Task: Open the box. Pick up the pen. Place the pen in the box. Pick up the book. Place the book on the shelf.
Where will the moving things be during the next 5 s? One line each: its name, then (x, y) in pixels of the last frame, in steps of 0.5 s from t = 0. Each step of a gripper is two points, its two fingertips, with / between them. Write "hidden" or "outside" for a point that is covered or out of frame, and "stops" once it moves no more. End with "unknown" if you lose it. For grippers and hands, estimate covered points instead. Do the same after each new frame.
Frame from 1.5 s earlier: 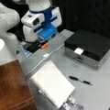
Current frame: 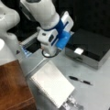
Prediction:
gripper: (60, 50)/(68, 38) (63, 55)/(71, 42) (70, 62)/(77, 49) (76, 61)/(84, 47) (82, 58)/(89, 45) (83, 58)/(90, 45) (79, 57)/(86, 46) (76, 57)/(82, 46) (76, 57)/(82, 45) (77, 57)/(83, 45) (78, 56)/(83, 46)

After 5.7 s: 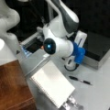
hinged black box lid: (89, 42) (89, 42) (89, 41) (89, 37) (90, 33) (90, 30) (91, 28) (92, 26) (93, 24) (95, 22) (97, 21)
gripper: (81, 51)/(82, 49) (81, 51)/(82, 50) (82, 50)/(83, 48) (83, 45)/(84, 43) (85, 38)/(86, 36) (86, 33)/(87, 31) (89, 27)/(89, 25) (91, 23)/(92, 21) (95, 18)/(96, 16) (100, 15)/(101, 12) (105, 19)/(108, 6)

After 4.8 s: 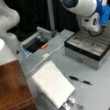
hinged black box lid: (96, 21) (97, 21) (98, 20) (99, 20) (101, 20) stops
gripper: (104, 17)/(107, 8) (106, 19)/outside (108, 15)/outside outside outside outside (104, 19)/(108, 3) (96, 29)/(100, 13) (87, 38)/(93, 24) (78, 48)/(85, 37) (73, 57)/(80, 48)

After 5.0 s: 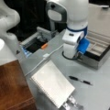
gripper: (73, 57)/(80, 48) (73, 66)/(79, 56) (75, 68)/(79, 59) (76, 72)/(75, 62) (78, 78)/(73, 67) (81, 79)/(76, 68) (82, 82)/(79, 70) (84, 85)/(81, 73) (84, 86)/(81, 74) (84, 87)/(82, 75) (84, 88)/(82, 76)

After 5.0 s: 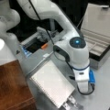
black pen: (80, 80) (80, 80) (80, 81) (78, 78) (77, 76) (77, 68) (78, 60) (82, 50) (85, 43) (89, 39) (92, 39)
gripper: (84, 88)/(82, 76) (83, 88)/(82, 76) (81, 85)/(80, 79) (80, 82)/(80, 81) (78, 77)/(78, 76) (77, 69)/(77, 68) (78, 61)/(79, 59) (82, 49)/(83, 48) (86, 43)/(87, 41) (89, 41)/(90, 40) (94, 40)/(94, 39)

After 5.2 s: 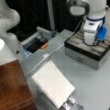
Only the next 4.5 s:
black pen: (94, 39) (94, 42) (93, 42) (93, 42) (92, 42) (91, 43) stops
gripper: (94, 41)/(95, 39) (95, 44)/(95, 42) (94, 43)/(95, 42) (93, 42)/(94, 41) (92, 43)/(93, 41) (90, 43)/(92, 41) (86, 44)/(91, 38) (81, 42)/(88, 34) (77, 44)/(83, 36) (73, 49)/(79, 42)

